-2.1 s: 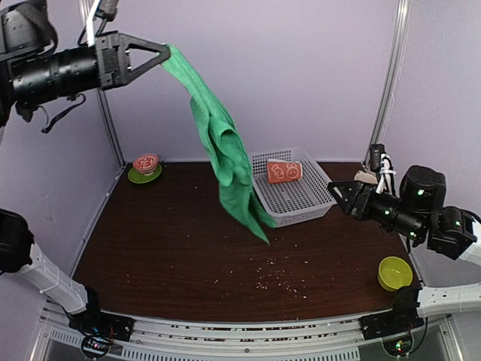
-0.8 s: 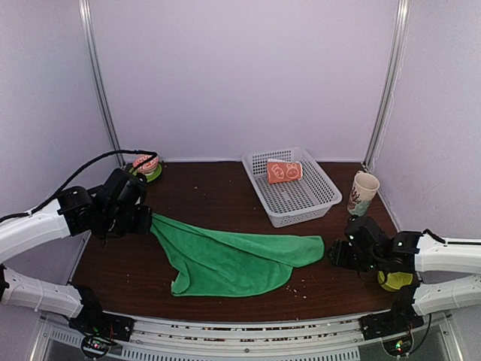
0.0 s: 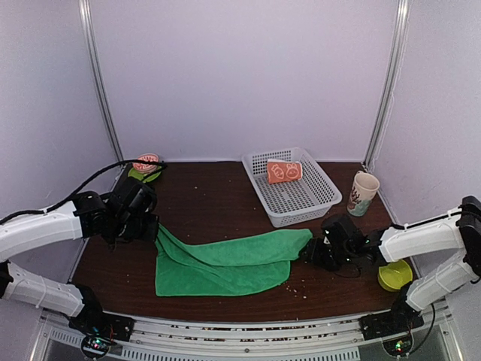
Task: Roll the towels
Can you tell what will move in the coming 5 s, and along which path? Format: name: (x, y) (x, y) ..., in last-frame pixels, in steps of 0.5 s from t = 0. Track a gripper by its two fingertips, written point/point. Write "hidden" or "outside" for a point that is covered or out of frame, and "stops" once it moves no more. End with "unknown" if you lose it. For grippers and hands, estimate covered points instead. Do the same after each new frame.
green towel: (225, 265) (223, 266) (220, 268) (226, 267) (215, 268) (206, 269) (205, 272) stops
robot's left gripper: (151, 226)/(152, 226) (152, 228)/(153, 229) (155, 234)/(156, 235) (157, 241)/(157, 241) (150, 237)/(151, 237) (117, 227)/(118, 227) (122, 231)/(123, 232) (126, 233)/(127, 233) stops
robot's right gripper: (300, 253)/(313, 259) (295, 253)/(296, 254) (291, 248)/(291, 248) (267, 226)/(278, 230) (288, 234)/(301, 234) (289, 269)/(298, 267) (285, 259)/(296, 257) (279, 244)/(289, 245) (278, 245)/(287, 249) (275, 246)/(280, 249) (276, 250)/(279, 252)

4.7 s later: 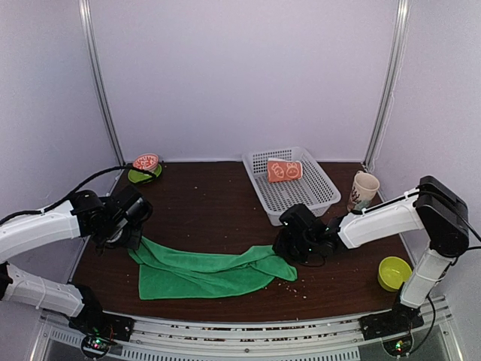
green towel: (205, 273) (205, 273) (212, 261) (243, 224) (251, 254) (246, 271) (240, 252) (240, 259) (240, 265) (237, 258) (241, 254)
robot's left gripper: (128, 235)/(129, 235) (128, 235)/(129, 235) (123, 220)/(124, 220) (112, 188)/(112, 188) (132, 203)/(132, 204) (168, 222)/(169, 222) (154, 201)/(154, 201) (151, 215)/(151, 215) (148, 236)/(149, 236) (141, 210)/(141, 210) (106, 214)/(106, 214)
robot's right gripper: (274, 247)/(279, 249) (278, 251)/(278, 251) (299, 208)/(299, 208) (366, 172)/(366, 172) (367, 187)/(367, 187) (332, 213)/(332, 213) (321, 194)/(321, 194) (323, 212)/(323, 212) (333, 232)/(333, 232) (344, 211)/(344, 211) (380, 191)/(380, 191)

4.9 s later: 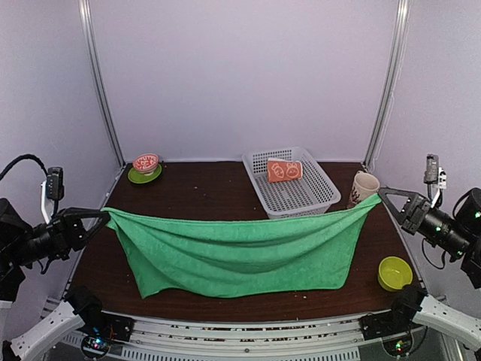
green towel: (240, 252) (244, 262) (245, 267) (245, 272) (245, 277) (245, 279) (245, 280) (245, 282) stops
robot's left gripper: (109, 213)/(109, 214) (152, 224)/(153, 224) (162, 217)/(163, 217) (155, 227)/(156, 227) (152, 258)/(153, 258) (152, 267)/(153, 266) (150, 272)/(150, 272) (154, 286)/(154, 286) (152, 286)/(153, 286) (147, 287)/(152, 285) (133, 267)/(154, 260)
robot's right gripper: (379, 190)/(379, 190) (351, 209)/(351, 209) (334, 211)/(334, 211) (337, 226)/(337, 226) (339, 248)/(339, 248) (334, 269)/(334, 269) (339, 278)/(339, 278) (342, 289)/(342, 289) (341, 292)/(341, 292) (341, 295)/(341, 295) (331, 281)/(352, 280)

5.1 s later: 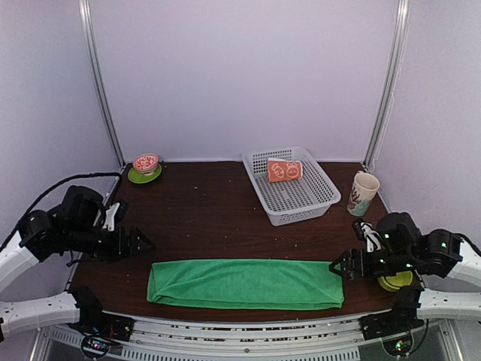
green towel: (246, 284) (246, 284) (250, 277) (253, 276) (255, 273) (253, 268) (255, 266) (256, 264) (252, 266) stops
robot's left gripper: (135, 254)/(155, 248) (192, 258)/(200, 257) (200, 254)/(205, 254) (188, 258)/(191, 258) (174, 276)/(174, 277) (164, 259)/(164, 259) (163, 235)/(165, 235) (182, 245)/(189, 246) (171, 281)/(175, 283) (170, 245)/(188, 249) (206, 244)/(220, 246)
robot's right gripper: (330, 268)/(350, 268) (316, 270)/(327, 271) (319, 251)/(329, 254) (321, 246)/(332, 248) (321, 246)/(332, 248) (320, 246)/(332, 248) (316, 244)/(334, 247) (316, 237)/(334, 239) (319, 251)/(337, 253) (329, 250)/(347, 254) (335, 267)/(351, 272)

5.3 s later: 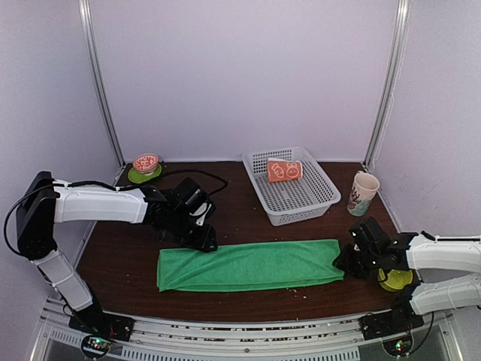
green towel: (251, 266) (254, 267) (272, 263) (277, 261) (270, 262) (263, 263) (256, 265) (252, 266) (250, 267) stops
robot's left gripper: (204, 246)/(217, 249) (202, 244)/(214, 247) (197, 241)/(210, 243) (200, 244)/(211, 246) (192, 249)/(204, 250) (173, 253)/(186, 253) (169, 257)/(182, 256) (168, 258)/(180, 258) (167, 261)/(179, 260) (165, 259)/(177, 258) (215, 248)/(223, 250)
robot's right gripper: (333, 266)/(341, 271) (342, 270)/(343, 270) (357, 232)/(358, 232) (353, 213)/(353, 213) (291, 230)/(292, 230) (245, 249)/(246, 249) (235, 252)/(236, 252) (226, 258)/(227, 258) (214, 264)/(215, 264) (202, 258)/(223, 249) (271, 260)/(286, 256)

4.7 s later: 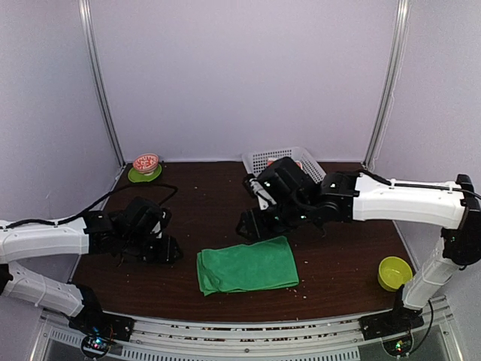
green towel: (248, 267) (248, 267) (248, 267) (248, 267) (248, 266) (248, 266) (248, 266) (244, 270) (239, 272) (238, 272) (242, 272)
robot's left gripper: (171, 255)/(183, 255) (220, 269)/(227, 271) (197, 294)/(200, 295) (228, 242)/(232, 243) (220, 267)/(221, 268) (214, 259)/(223, 262) (216, 283)/(222, 285) (212, 287)/(218, 289) (219, 253)/(232, 259) (222, 258)/(232, 262) (224, 262)/(232, 265)
robot's right gripper: (236, 232)/(252, 228) (268, 254)/(282, 251) (265, 252)/(279, 249) (270, 258)/(284, 255) (279, 278)/(291, 276) (275, 248)/(289, 247) (276, 243)/(284, 244) (282, 247)/(293, 249) (285, 254)/(297, 256) (280, 271)/(289, 273) (287, 272)/(287, 273)

